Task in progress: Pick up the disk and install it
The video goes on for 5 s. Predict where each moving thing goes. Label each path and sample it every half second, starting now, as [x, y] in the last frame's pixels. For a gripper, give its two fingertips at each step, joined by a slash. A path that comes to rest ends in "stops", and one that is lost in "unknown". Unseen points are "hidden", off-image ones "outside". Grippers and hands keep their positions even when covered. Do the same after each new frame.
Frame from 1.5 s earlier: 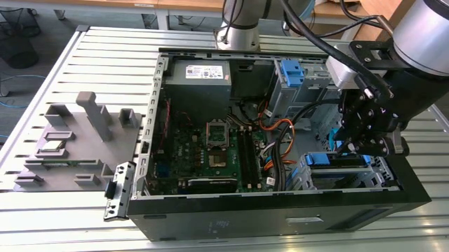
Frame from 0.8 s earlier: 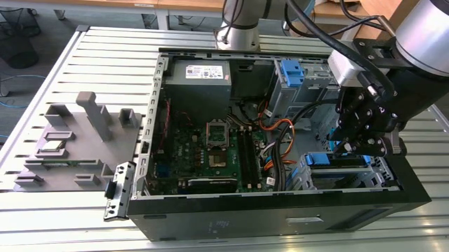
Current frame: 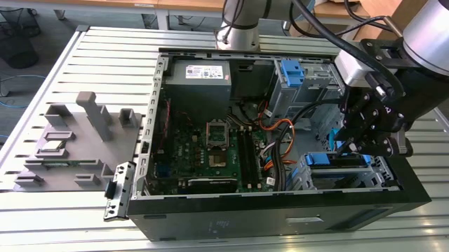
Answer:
gripper: [342, 139]/[347, 150] [343, 138]/[348, 149] [344, 138]/[349, 149] [347, 138]/[352, 149] [348, 138]/[353, 149] [349, 137]/[353, 148] [349, 137]/[354, 148] [350, 137]/[354, 148] [350, 137]/[355, 148] [350, 136]/[355, 147] [352, 134]/[357, 145]

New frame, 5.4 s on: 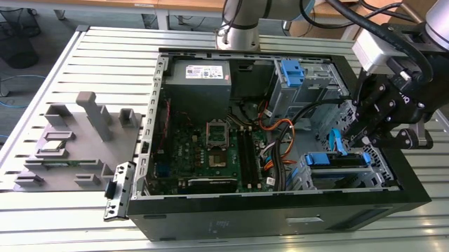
gripper: [353, 133]/[358, 144] [353, 132]/[358, 143] [355, 130]/[360, 141] [361, 129]/[366, 140] [367, 128]/[372, 139] [372, 126]/[377, 137] [375, 124]/[380, 134] [376, 122]/[382, 132] stops

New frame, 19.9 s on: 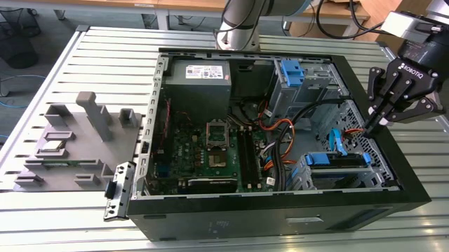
power cable with black connector: [358, 132] [354, 132] [350, 132] [349, 133] [349, 134] [349, 136] [350, 136] [351, 138] stops
gripper: [371, 129]/[374, 131] [364, 129]/[367, 132] [358, 129]/[360, 132] [359, 130]/[361, 133] [360, 131]/[362, 134] [360, 133]/[362, 135] [361, 135]/[364, 137] [363, 136]/[365, 139] stops

